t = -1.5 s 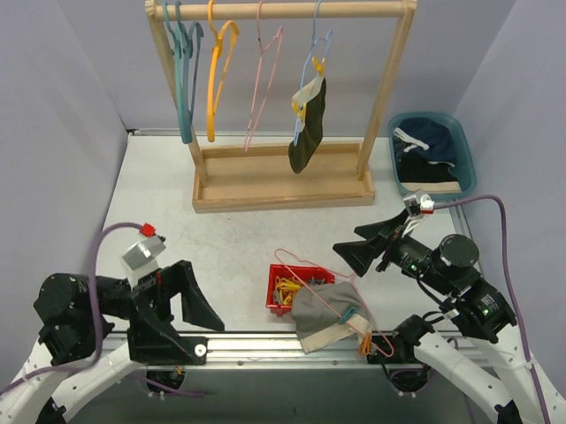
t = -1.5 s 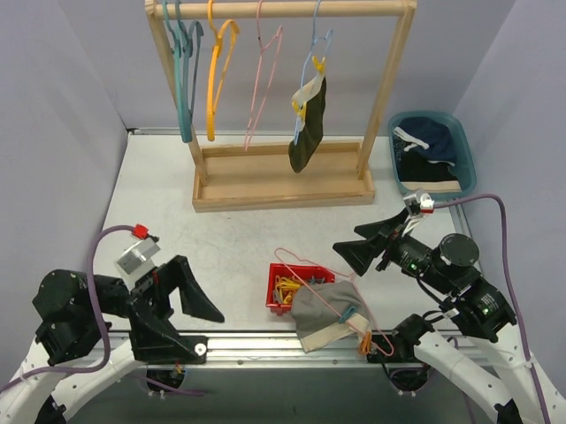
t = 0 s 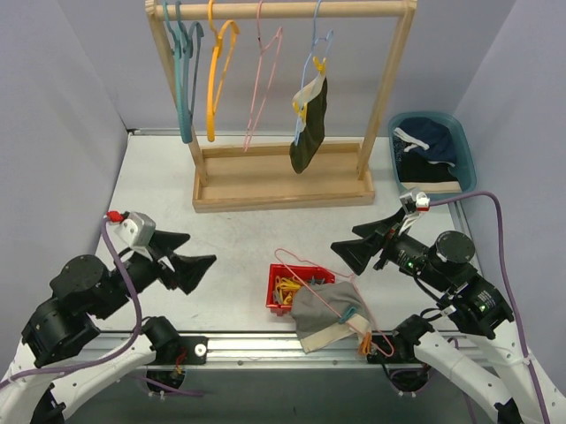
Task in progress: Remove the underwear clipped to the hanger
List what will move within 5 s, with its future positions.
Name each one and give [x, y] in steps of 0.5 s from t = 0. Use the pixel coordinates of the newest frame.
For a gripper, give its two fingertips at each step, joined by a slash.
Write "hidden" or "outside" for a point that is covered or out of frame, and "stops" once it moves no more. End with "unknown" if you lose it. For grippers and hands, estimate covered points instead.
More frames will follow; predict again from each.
robot's left gripper: [190, 235]/[216, 254] [127, 231]/[163, 217] [106, 224]/[138, 201] [103, 219]/[112, 213] [137, 223]/[172, 220] [150, 169]/[181, 169] [134, 148]/[161, 151] [158, 165]/[191, 165] [168, 182]/[201, 183] [163, 212]/[198, 215] [157, 222]/[192, 226]

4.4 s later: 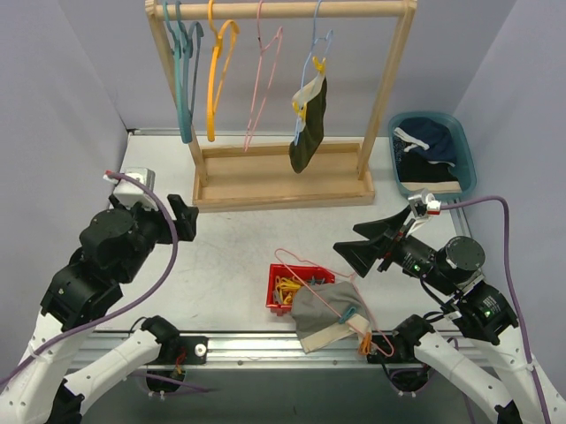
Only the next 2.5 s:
robot's left gripper: [162, 206]/[197, 208] [157, 222]/[193, 226] [156, 226]/[192, 225] [155, 229]/[189, 227] [232, 230]/[246, 255] [252, 219]/[252, 272]

